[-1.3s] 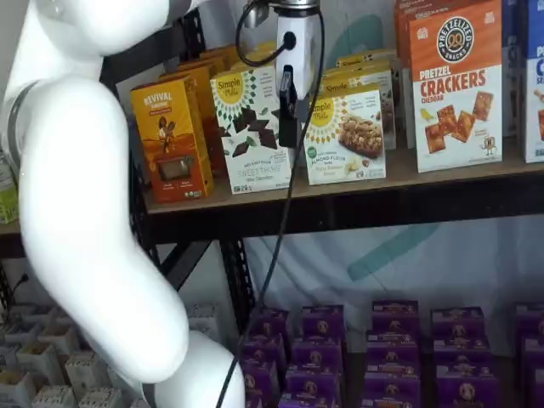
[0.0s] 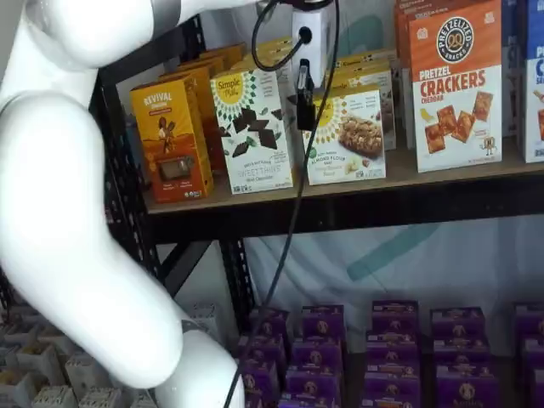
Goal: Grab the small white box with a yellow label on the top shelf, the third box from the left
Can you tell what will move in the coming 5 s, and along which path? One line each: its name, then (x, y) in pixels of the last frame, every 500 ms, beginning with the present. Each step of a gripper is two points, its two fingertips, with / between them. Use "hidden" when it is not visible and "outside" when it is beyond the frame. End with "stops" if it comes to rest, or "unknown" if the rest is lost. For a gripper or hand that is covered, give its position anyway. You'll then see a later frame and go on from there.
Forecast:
gripper: (307, 128)/(317, 92) (314, 125)/(322, 91) (315, 118)/(322, 86) (316, 122)/(323, 91) (320, 128)/(326, 99) (324, 127)/(330, 102) (324, 126)/(331, 103) (327, 135)/(334, 112) (328, 135)/(333, 116) (328, 135)/(332, 119) (329, 134)/(332, 121)

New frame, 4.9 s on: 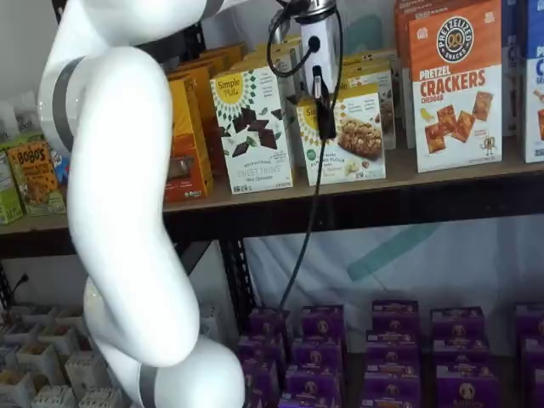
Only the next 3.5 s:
white and yellow almond flour bar box: (343, 136) (342, 136) (340, 134) (339, 135) (333, 142) (326, 150) (310, 174) (297, 201)
gripper: (329, 134)/(332, 120) (329, 133)/(332, 122) (327, 129)/(330, 119) (325, 132)/(329, 122) (323, 131)/(327, 121) (310, 143)/(315, 131) (294, 169)/(299, 155) (280, 197)/(285, 182)

